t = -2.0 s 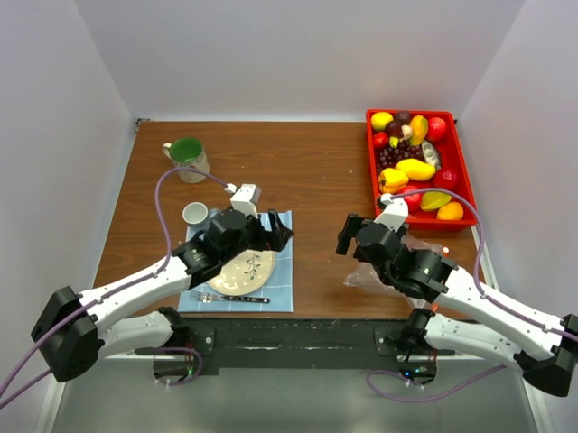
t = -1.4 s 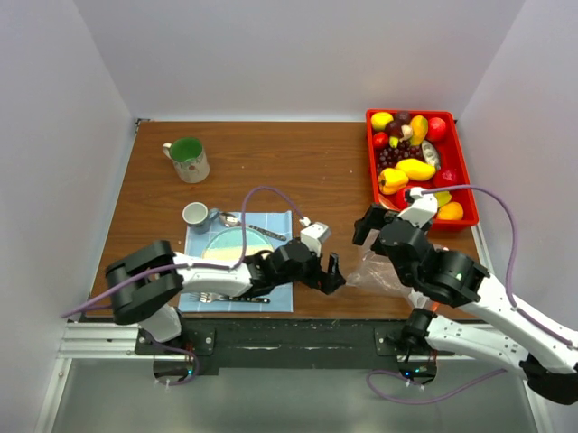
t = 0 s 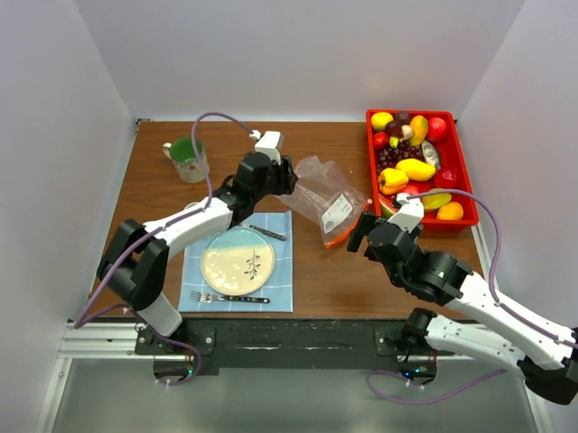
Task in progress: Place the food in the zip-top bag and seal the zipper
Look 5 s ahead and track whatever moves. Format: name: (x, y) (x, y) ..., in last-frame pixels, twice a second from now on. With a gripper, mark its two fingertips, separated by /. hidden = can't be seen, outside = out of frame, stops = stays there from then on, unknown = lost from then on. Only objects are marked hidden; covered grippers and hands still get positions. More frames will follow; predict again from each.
clear zip-top bag: (325, 199) (322, 198) (321, 198) (319, 195) (317, 193) (314, 191) (314, 180) (313, 168) (305, 170) (291, 169) (288, 171)
robot's left gripper: (282, 176)/(297, 178) (318, 194)/(339, 209) (328, 200)/(348, 218) (329, 206)/(330, 207) (332, 197)/(353, 215) (328, 202)/(342, 215) (319, 170)/(319, 170) (307, 161)/(307, 161) (300, 164)/(300, 164) (275, 148)/(275, 148) (273, 168)/(273, 168)
robot's right gripper: (351, 232)/(384, 238) (383, 212)/(415, 227) (394, 205)/(426, 223) (383, 210)/(414, 226) (420, 203)/(449, 224) (423, 210)/(451, 231) (379, 207)/(408, 223) (338, 191)/(367, 201) (310, 164)/(340, 172) (324, 171)/(328, 172) (315, 181)/(327, 183)

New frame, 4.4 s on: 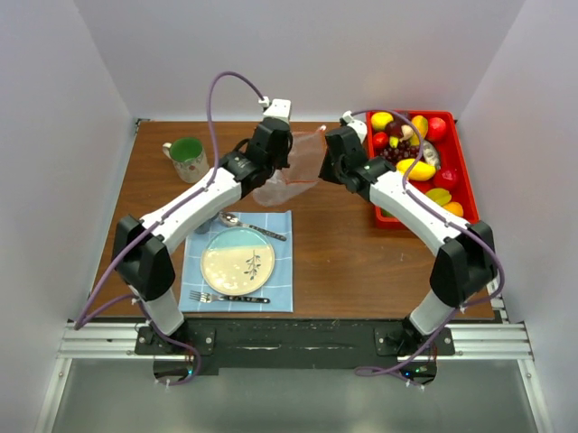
clear zip-top bag: (292, 169) (287, 171) (290, 171) (294, 169) (297, 170) (298, 170) (301, 171) (305, 174) (309, 178) (307, 175) (306, 168)
red apple: hidden hidden hidden (407, 198) (407, 199) (408, 201) (399, 182) (371, 167) (331, 168) (298, 184) (299, 181)
robot's left gripper: (279, 151)/(279, 151) (273, 165)/(273, 165) (279, 163)/(279, 163) (284, 163)/(284, 163) (288, 166)/(288, 166) (288, 166)/(288, 166) (293, 167)/(293, 167) (303, 163)/(303, 163) (308, 165)/(308, 165) (309, 161)/(309, 161) (305, 154)/(305, 154)
robot's right gripper: (323, 170)/(327, 171) (317, 181)/(325, 183) (320, 163)/(344, 167) (393, 160)/(421, 173) (402, 183)/(428, 196) (400, 196)/(421, 207) (407, 181)/(429, 194) (331, 162)/(354, 169) (316, 163)/(343, 172) (335, 151)/(366, 161) (391, 160)/(417, 176)

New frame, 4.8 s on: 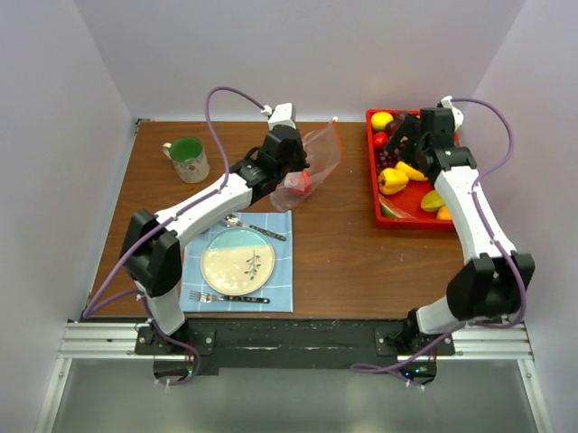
yellow bell pepper: (392, 180) (405, 184) (411, 186) (413, 186) (411, 184) (402, 171) (393, 158) (338, 138) (327, 148) (317, 182) (309, 183)
robot's right gripper: (391, 148)/(419, 164) (388, 176)/(409, 195) (397, 174)/(414, 196) (406, 175)/(422, 198) (408, 178)/(420, 196) (408, 180)/(419, 195) (401, 156)/(415, 170) (329, 139)/(346, 146) (317, 150)/(334, 156) (317, 150)/(345, 157) (388, 131)/(414, 146)

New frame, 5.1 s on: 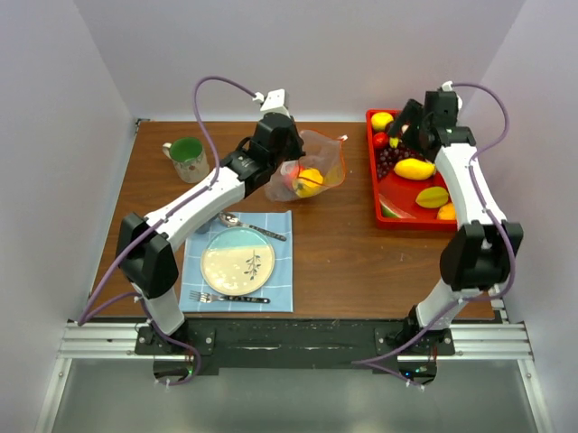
clear zip-top bag: (307, 167) (306, 161) (298, 158) (300, 157) (302, 164) (307, 167) (303, 166) (306, 165) (308, 163) stops
red apple: (294, 176) (294, 169) (285, 166) (286, 165) (287, 172) (296, 175) (293, 170) (297, 171) stops
yellow bell pepper: (308, 182) (309, 176) (299, 174) (302, 173) (303, 180) (311, 183) (303, 184) (306, 183) stops
yellow mango: (414, 169) (414, 169) (414, 172) (415, 174) (364, 141) (318, 155) (307, 176) stops
robot's left gripper: (302, 141)/(302, 141) (297, 134)/(297, 134) (293, 131)/(293, 131) (293, 130)/(293, 130) (298, 141)/(298, 141) (303, 139)/(303, 139) (304, 139)/(304, 139) (305, 138)/(305, 138) (305, 136)/(305, 136) stops
robot's right gripper: (391, 134)/(415, 150) (412, 152)/(424, 176) (411, 162)/(415, 186) (412, 168)/(416, 185) (361, 130)/(374, 143) (312, 145)/(329, 153) (316, 129)/(346, 139) (385, 118)/(409, 135) (384, 118)/(403, 126) (384, 122)/(402, 128) (390, 128)/(402, 133)

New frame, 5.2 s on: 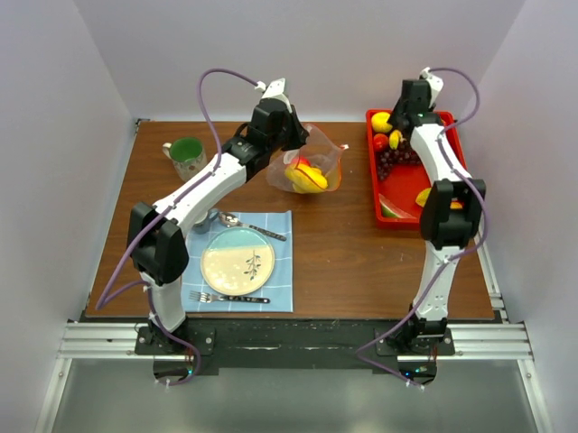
dark red plum: (397, 124) hidden hidden (329, 176) stops
robot's right gripper: (399, 120)/(411, 126) (358, 130)/(373, 135) (316, 155)/(343, 159) (374, 117)/(400, 127) (391, 123)/(408, 131) (399, 124)/(415, 131) (405, 126)/(419, 133) (400, 128)/(417, 137) (404, 132)/(412, 136) (415, 119)/(423, 124) (382, 130)/(391, 135)

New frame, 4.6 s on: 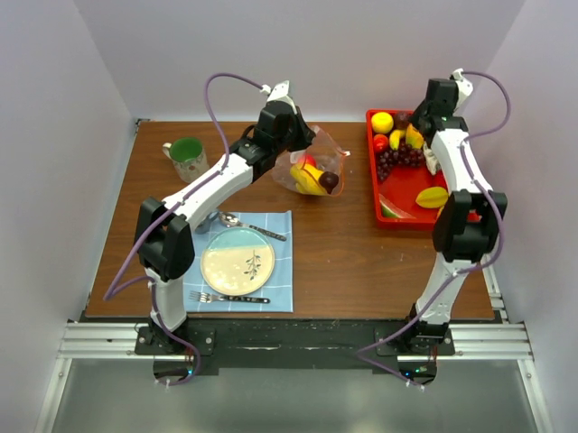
robot's right gripper: (418, 119)/(426, 124) (360, 139)/(369, 143) (313, 165)/(330, 168) (321, 150)/(347, 155) (389, 124)/(410, 135) (395, 118)/(412, 129) (398, 108)/(413, 120) (399, 110)/(412, 120) (397, 114)/(410, 124) (399, 119)/(409, 126) (410, 106)/(421, 115)

